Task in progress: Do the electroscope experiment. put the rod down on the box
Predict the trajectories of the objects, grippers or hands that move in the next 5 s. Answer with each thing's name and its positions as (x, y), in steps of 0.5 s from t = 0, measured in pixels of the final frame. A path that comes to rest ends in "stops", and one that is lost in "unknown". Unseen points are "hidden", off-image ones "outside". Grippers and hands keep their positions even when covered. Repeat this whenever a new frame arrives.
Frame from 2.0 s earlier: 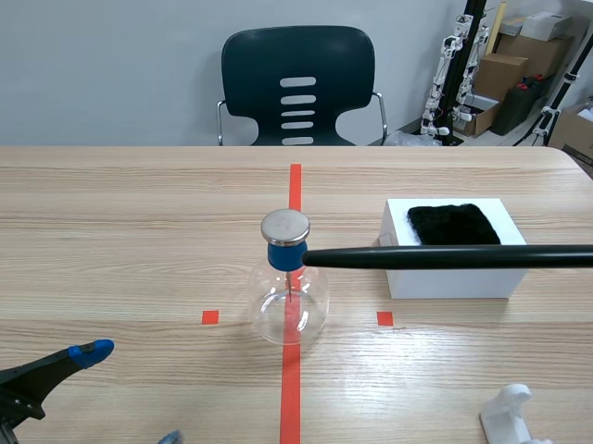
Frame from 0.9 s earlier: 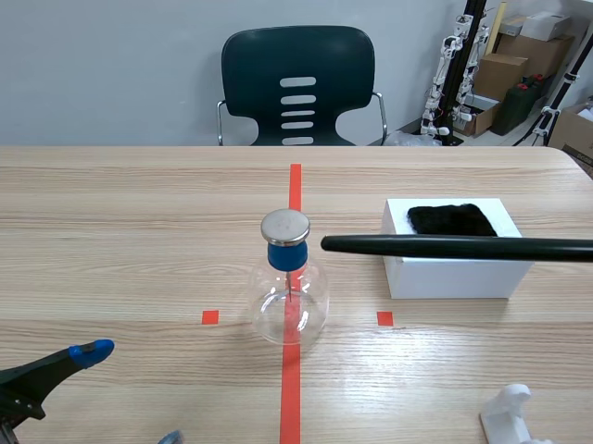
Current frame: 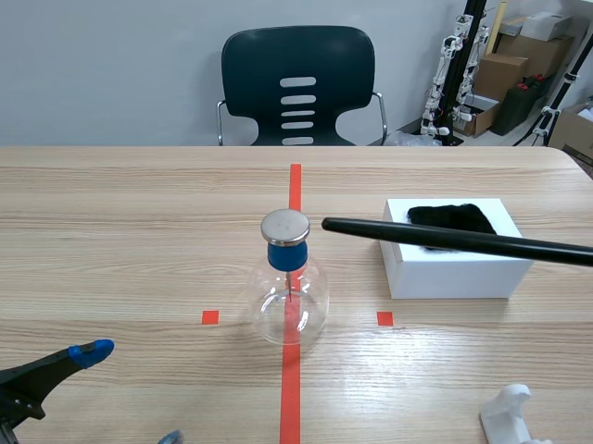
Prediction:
black rod with red band: (471, 241) (468, 301) (439, 347) (405, 383) (387, 410) (393, 424) (388, 429) (392, 438) (388, 440) (392, 440) (393, 439)
robot's right gripper: outside outside (532, 319) (476, 373) (451, 409) (448, 426) (441, 434) (437, 440) (433, 442) stops

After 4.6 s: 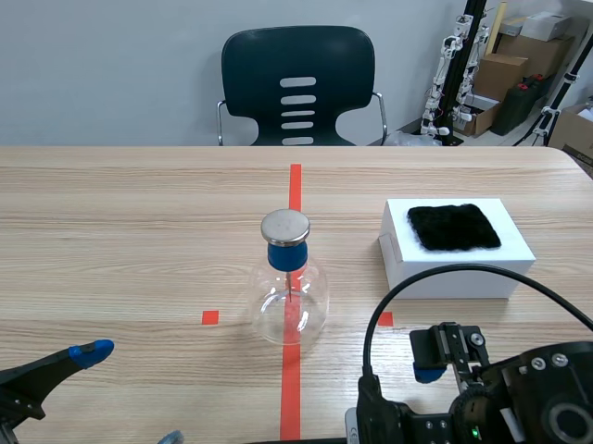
robot's right gripper: (432, 442) (432, 442) (422, 429) (448, 320) (520, 232) (543, 211) (574, 259) (568, 272) stops

